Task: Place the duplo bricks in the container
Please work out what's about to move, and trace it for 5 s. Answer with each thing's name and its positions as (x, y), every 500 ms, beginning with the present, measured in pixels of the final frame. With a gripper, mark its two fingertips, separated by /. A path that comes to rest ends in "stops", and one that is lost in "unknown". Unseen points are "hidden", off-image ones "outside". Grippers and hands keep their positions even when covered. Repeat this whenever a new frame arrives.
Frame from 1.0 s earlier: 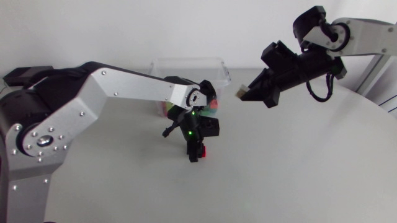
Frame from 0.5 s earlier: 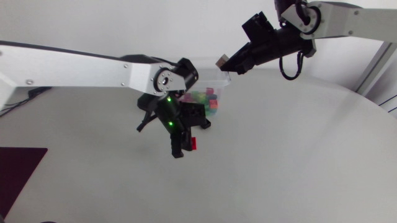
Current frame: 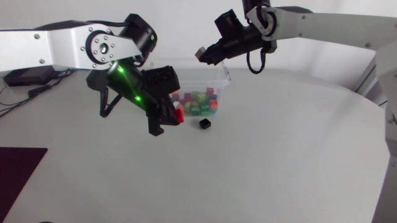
red duplo brick: (177, 116) (171, 79) (172, 53) (179, 51) hidden (186, 111) stops
black duplo brick: (205, 124) (205, 124) (205, 124) (205, 124) (205, 124) (205, 124) (205, 124) (207, 124) (212, 118) (212, 92) (206, 72)
robot's left gripper: (176, 118)/(177, 127) (170, 91)/(174, 98) (172, 57)/(178, 63) (178, 53)/(184, 57) (173, 55)/(187, 62) (146, 50)/(168, 60) (111, 61)/(137, 72) (92, 76)/(121, 88) (60, 86)/(97, 100) (46, 103)/(86, 117) (31, 119)/(72, 127)
robot's right gripper: (199, 62)/(203, 60) (189, 67)/(200, 61) (201, 74)/(219, 64) (211, 100)/(229, 89) (207, 121)/(224, 110) (201, 126)/(218, 116) (198, 129)/(211, 120) (202, 128)/(208, 124) (211, 124)/(217, 120) (216, 97)/(224, 93) (207, 70)/(215, 67)

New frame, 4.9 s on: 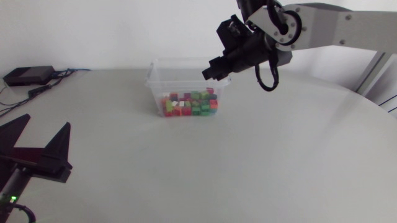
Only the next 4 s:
black duplo brick: (208, 74) (198, 67) (194, 70) (192, 92) (187, 105) stops
robot's left gripper: (33, 117)/(75, 127) (27, 127)/(66, 127) (30, 129)/(68, 128) (32, 131)/(70, 130) (41, 134)/(78, 134) (46, 136)/(81, 137) (45, 137)/(81, 138) (42, 138)/(78, 138) (46, 137)/(81, 139)
robot's right gripper: (210, 76)/(218, 72) (198, 68)/(205, 65) (191, 56)/(198, 54) (192, 52)/(213, 44) (270, 14)/(303, 8) (317, 50)/(357, 44) (326, 89)/(368, 84) (325, 114)/(366, 111) (317, 130)/(355, 129)

